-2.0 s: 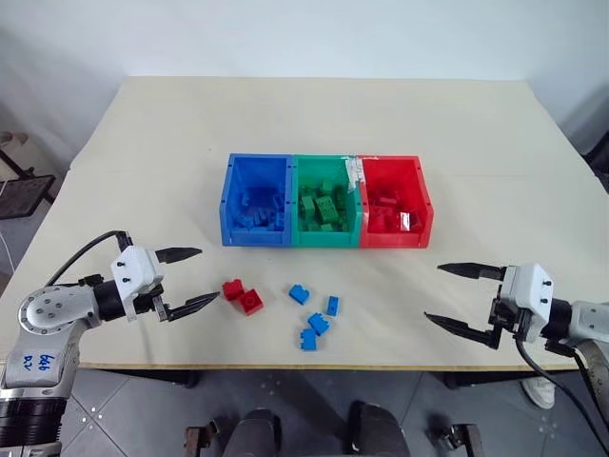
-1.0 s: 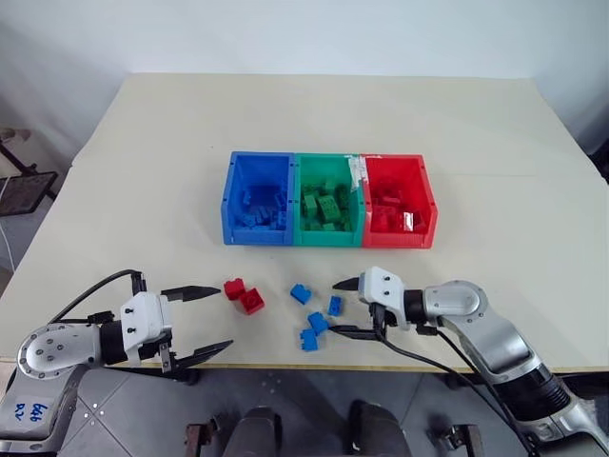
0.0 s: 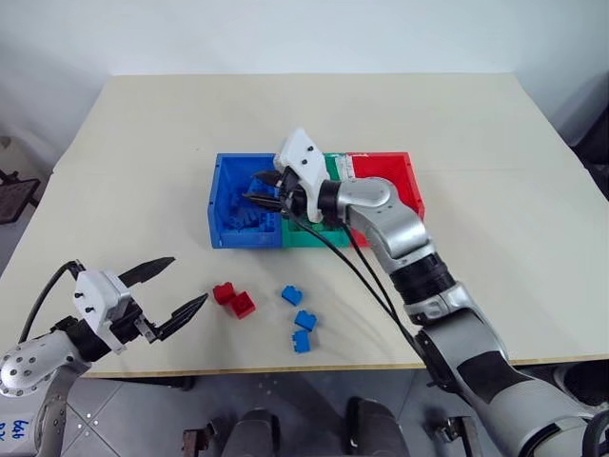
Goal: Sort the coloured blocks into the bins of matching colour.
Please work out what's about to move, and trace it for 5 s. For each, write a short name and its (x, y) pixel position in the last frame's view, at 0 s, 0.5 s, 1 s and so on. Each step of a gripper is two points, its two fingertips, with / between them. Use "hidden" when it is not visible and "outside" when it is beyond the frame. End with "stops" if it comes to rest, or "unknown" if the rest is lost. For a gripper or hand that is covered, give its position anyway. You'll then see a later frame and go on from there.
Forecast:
narrow blue block: (258, 188) (251, 196) (248, 206) (252, 205) (251, 205) (250, 205) (242, 206) (242, 206) (240, 206) (239, 206) (249, 205)
blue block: (305, 321) (302, 320) (302, 320) (304, 320) (304, 318) (304, 295) (289, 242) (246, 205) (236, 199) (234, 199) (244, 198)
left gripper: (175, 258)/(208, 293) (206, 264)/(229, 305) (245, 270)/(257, 319) (236, 284)/(243, 334) (226, 288)/(237, 340) (225, 286)/(237, 337) (208, 273)/(229, 319) (192, 272)/(217, 314) (225, 284)/(237, 332) (243, 289)/(245, 342) (224, 311)/(228, 366)
right gripper: (251, 174)/(242, 195) (312, 214)/(301, 247) (391, 266)/(382, 311) (328, 293)/(322, 341) (308, 288)/(300, 329) (304, 285)/(297, 302) (295, 232)/(285, 251) (269, 183)/(251, 221) (348, 233)/(337, 278) (356, 282)/(361, 334) (294, 308)/(301, 350)

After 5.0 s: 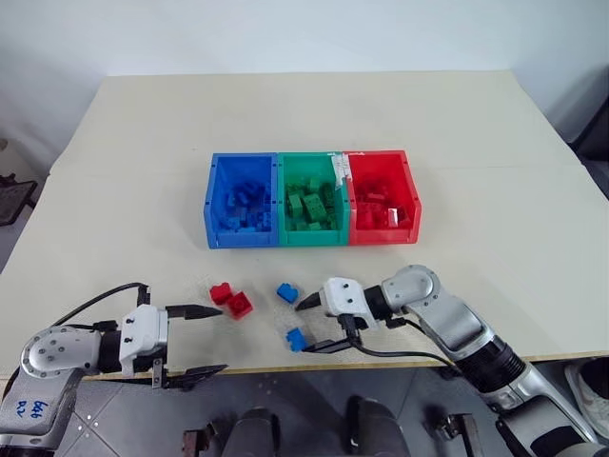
blue block: (296, 339) (283, 330) (285, 329) (287, 329) (285, 328) (267, 208) (250, 199) (257, 199) stops
blue block: (286, 292) (286, 292) (289, 292) (291, 292) (292, 292) (295, 290) (285, 293) (290, 292) (294, 292) (295, 285) (289, 258)
left gripper: (224, 311)/(228, 366) (216, 301)/(226, 352) (233, 299)/(248, 350) (285, 302)/(295, 348) (288, 317)/(293, 340) (262, 198)/(280, 219) (232, 173)/(263, 201) (174, 239)/(192, 279) (257, 265)/(259, 312) (299, 274)/(299, 308) (292, 245)/(301, 266)
right gripper: (294, 308)/(301, 350) (293, 319)/(295, 329) (357, 288)/(362, 333) (376, 285)/(376, 343) (391, 282)/(387, 339) (407, 226)/(381, 276) (410, 218)/(381, 265) (380, 247)/(368, 299) (386, 272)/(377, 323) (398, 287)/(386, 336) (403, 276)/(386, 324)

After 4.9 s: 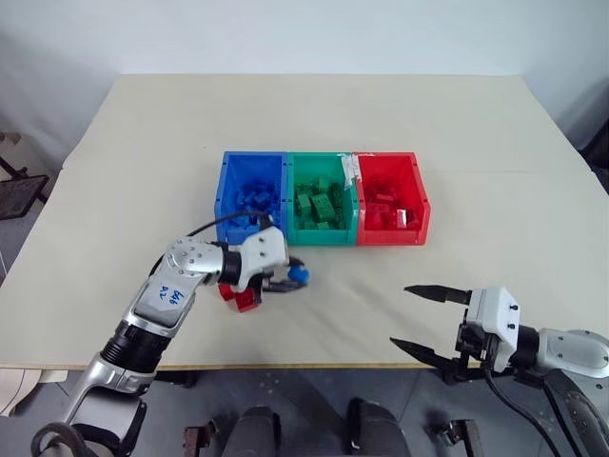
blue block: (298, 274) (263, 213) (259, 212) (264, 216) (265, 216) (265, 216) hidden hidden hidden (260, 218) (264, 217)
red block: (245, 300) (243, 301) (240, 302) (242, 301) (243, 301) (241, 303) (279, 250) (379, 184) (392, 186) (378, 194) (380, 195)
small red block: (228, 289) (225, 291) (223, 291) (225, 291) (227, 291) hidden (224, 293) hidden hidden (213, 300) (216, 299)
left gripper: (304, 264)/(307, 285) (259, 193)/(282, 213) (184, 222)/(211, 254) (194, 268)/(209, 313) (240, 276)/(248, 321) (251, 289)/(256, 318) (285, 239)/(293, 264) (389, 171)/(402, 192) (402, 147)/(421, 185) (259, 210)/(276, 256) (179, 261)/(194, 305)
right gripper: (403, 288)/(389, 338) (403, 242)/(376, 286) (361, 247)/(347, 299) (349, 267)/(346, 320) (362, 276)/(358, 328) (367, 276)/(359, 327) (412, 251)/(385, 294) (471, 246)/(425, 277) (479, 245)/(428, 275) (403, 243)/(378, 290) (356, 258)/(350, 312)

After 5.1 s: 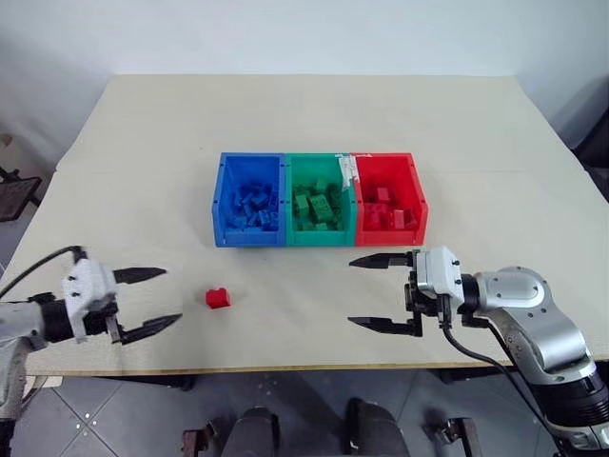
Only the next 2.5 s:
small red block: (217, 298) (209, 302) (268, 248) (388, 176) (387, 186) (383, 189)
left gripper: (167, 271)/(183, 314) (229, 288)/(233, 311) (273, 237)/(289, 256) (403, 167)/(412, 184) (363, 163)/(382, 198) (307, 169)/(326, 212)
right gripper: (348, 264)/(346, 318) (379, 279)/(373, 329) (412, 272)/(395, 319) (483, 261)/(437, 290) (462, 247)/(418, 280) (442, 246)/(402, 282)

